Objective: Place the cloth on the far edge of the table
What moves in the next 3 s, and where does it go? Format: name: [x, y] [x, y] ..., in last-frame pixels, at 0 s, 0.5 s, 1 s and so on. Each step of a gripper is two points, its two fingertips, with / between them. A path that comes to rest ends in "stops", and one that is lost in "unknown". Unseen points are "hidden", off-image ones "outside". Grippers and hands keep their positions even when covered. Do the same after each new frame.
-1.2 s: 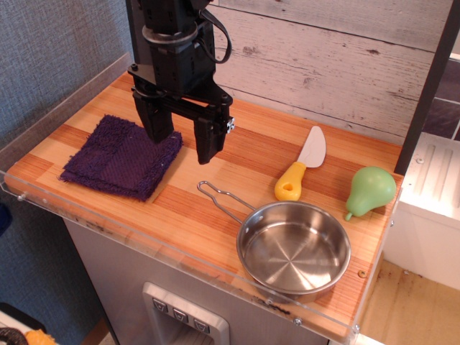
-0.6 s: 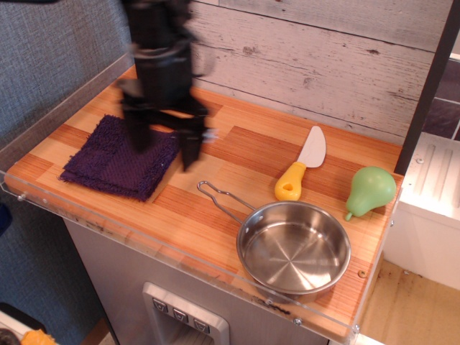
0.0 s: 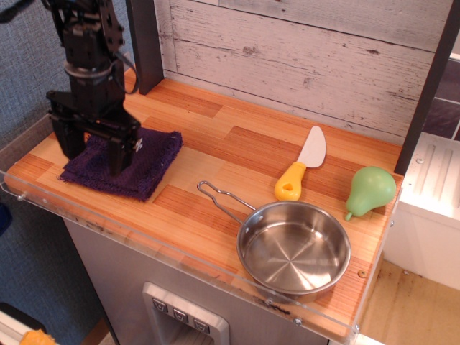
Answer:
purple cloth: [121, 158] [126, 153] [146, 127] [162, 110] [187, 113] [205, 123] [206, 122]
black robot gripper: [73, 157]/[116, 175] [100, 151]/[141, 170] [121, 127]/[159, 142] [141, 111]/[177, 124] [167, 113]/[203, 127] [177, 112]/[217, 127] [169, 96]/[212, 110]

